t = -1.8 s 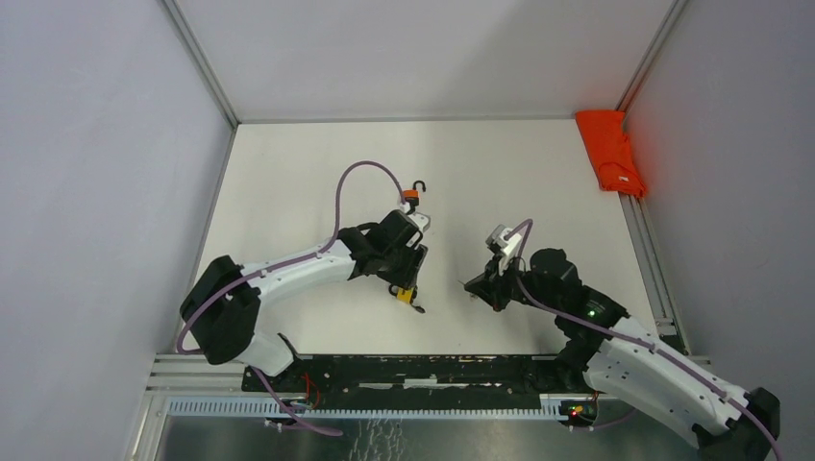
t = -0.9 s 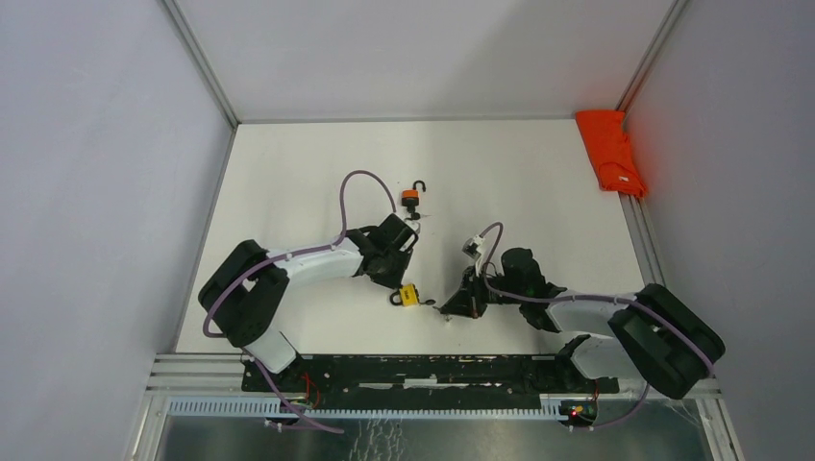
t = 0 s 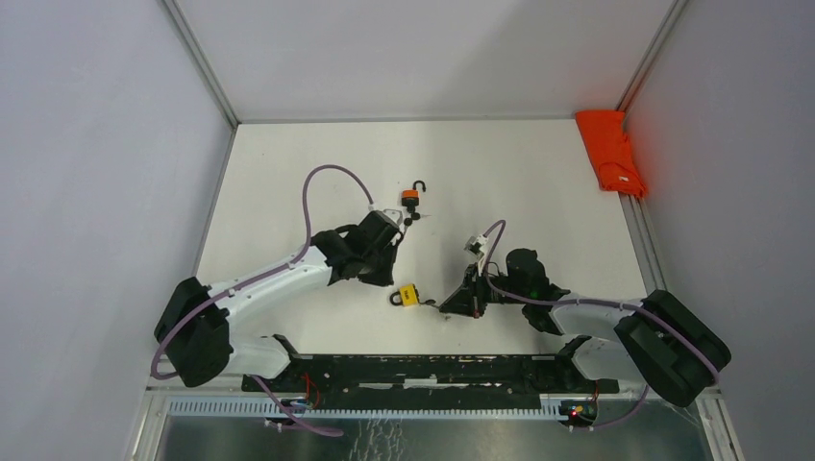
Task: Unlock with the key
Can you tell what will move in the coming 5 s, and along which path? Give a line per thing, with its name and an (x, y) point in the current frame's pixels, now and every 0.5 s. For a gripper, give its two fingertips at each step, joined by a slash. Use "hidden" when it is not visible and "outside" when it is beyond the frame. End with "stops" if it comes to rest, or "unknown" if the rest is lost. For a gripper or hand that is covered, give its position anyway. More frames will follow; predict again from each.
yellow padlock: (406, 295) (406, 295) (406, 295) (406, 294) (408, 285) stops
small bunch of silver keys: (444, 313) (446, 312) (447, 311) (448, 313) (440, 304) (436, 297) stops
robot's left gripper: (390, 280)/(390, 280) (399, 291)/(399, 291) (398, 296)/(398, 296) (397, 296)/(397, 296) (401, 285)/(401, 285) (391, 271)/(391, 271) (393, 268)/(393, 268) (400, 273)/(400, 273) stops
robot's right gripper: (440, 308)/(440, 308) (441, 308)/(441, 308) (444, 307)/(444, 307) (443, 308)/(443, 308) (436, 299)/(436, 299) (435, 292)/(435, 292) (428, 288)/(428, 288) stops

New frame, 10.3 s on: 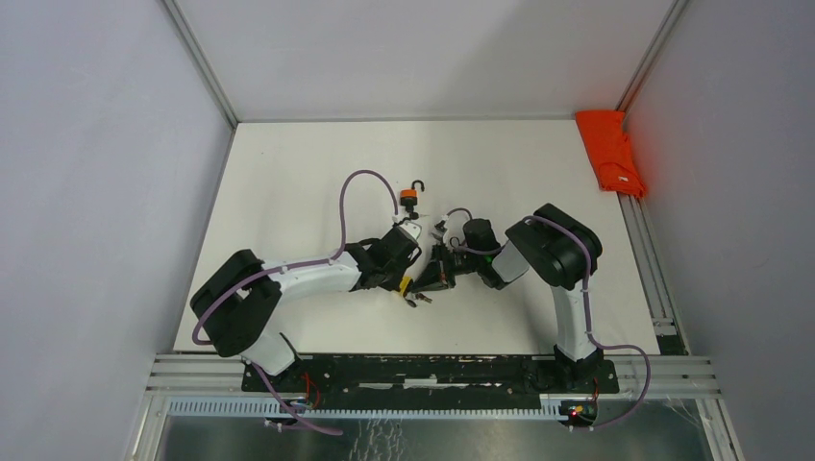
yellow padlock: (402, 284) (397, 285) (398, 287) (404, 289) (413, 290) stops
small bunch of silver keys: (420, 294) (414, 296) (416, 297) (421, 297) (431, 292) stops
robot's left gripper: (395, 281)/(395, 281) (388, 281)/(388, 281) (392, 283)/(392, 283) (398, 285)/(398, 285) (404, 287)/(404, 287) (411, 289)/(411, 289) stops
robot's right gripper: (410, 290)/(410, 290) (403, 291)/(403, 291) (405, 294)/(409, 294) (413, 292)/(418, 292) (423, 288)/(430, 286) (437, 271)/(440, 270) (444, 272)/(444, 272) (434, 277)/(434, 277) (441, 273)/(441, 273) (448, 279)/(448, 279) (441, 286)/(441, 286)

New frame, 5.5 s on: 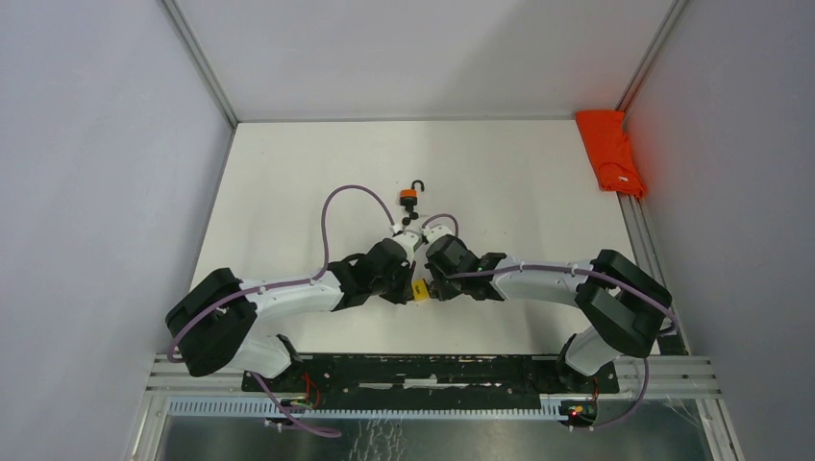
yellow padlock: (418, 292) (417, 291) (417, 290) (416, 290) (416, 290) (413, 291) (409, 293) (406, 295) (402, 297) (401, 299) (404, 305)
small bunch of silver keys: (436, 292) (435, 290) (434, 289) (433, 288) (433, 288) (430, 289) (427, 290) (424, 295) (422, 298) (420, 300) (424, 305)
robot's left gripper: (412, 292)/(412, 292) (411, 293)/(411, 293) (411, 294)/(411, 294) (411, 294)/(411, 294) (411, 294)/(411, 294) (404, 293)/(404, 293) (404, 294)/(404, 294) (399, 296)/(399, 296) (396, 298)/(396, 298) stops
robot's right gripper: (439, 289)/(439, 289) (439, 287)/(439, 287) (444, 282)/(444, 282) (437, 280)/(437, 280) (437, 281)/(437, 281) (430, 281)/(430, 281) (428, 282)/(428, 282) (424, 288)/(424, 288) (422, 291)/(422, 291) (420, 294)/(420, 294) (422, 297)/(422, 297)

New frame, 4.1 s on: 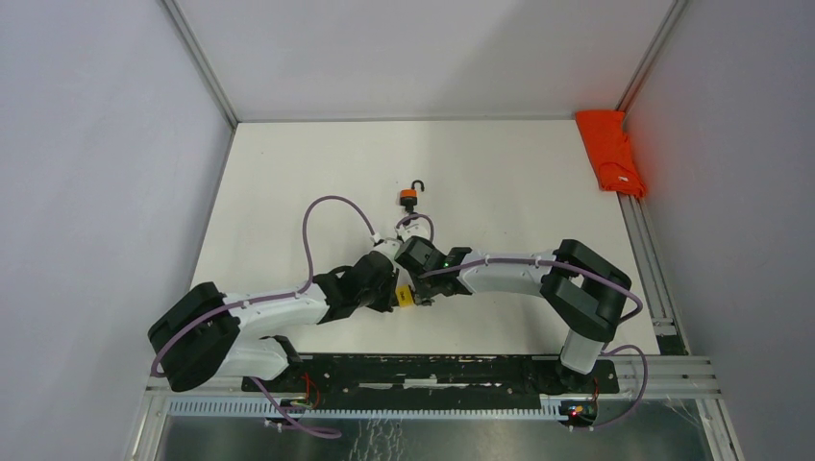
small bunch of silver keys: (422, 298) (419, 301) (425, 307) (437, 309) stops
robot's left gripper: (396, 298)/(396, 298) (393, 300)/(393, 300) (398, 306)/(398, 306) (413, 279)/(413, 279) (406, 274)/(406, 274) (402, 291)/(402, 291) (408, 298)/(408, 298) (406, 304)/(406, 304) stops
robot's right gripper: (421, 291)/(421, 291) (419, 295)/(419, 295) (433, 303)/(434, 302) (444, 308)/(447, 305) (449, 329)/(452, 327) (446, 314)/(447, 313) (446, 308)/(448, 307) (442, 307)/(443, 306) (441, 307)/(443, 306) (439, 303)/(440, 303) (436, 302)/(436, 302)

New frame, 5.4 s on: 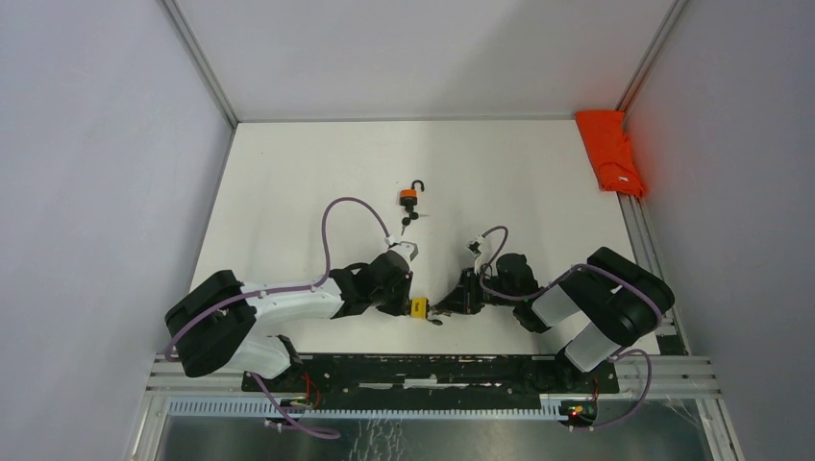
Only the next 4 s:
small bunch of silver keys: (439, 309) (439, 311) (434, 312) (428, 315) (425, 315) (425, 315) (424, 316) (422, 318) hidden
robot's right gripper: (437, 306)/(437, 306) (437, 309)/(437, 309) (430, 312)/(430, 312) (424, 313)/(424, 313) (422, 313)/(422, 313) (421, 313)/(421, 313) (420, 315)/(420, 315) (419, 316)/(419, 316) (413, 313)/(413, 313)

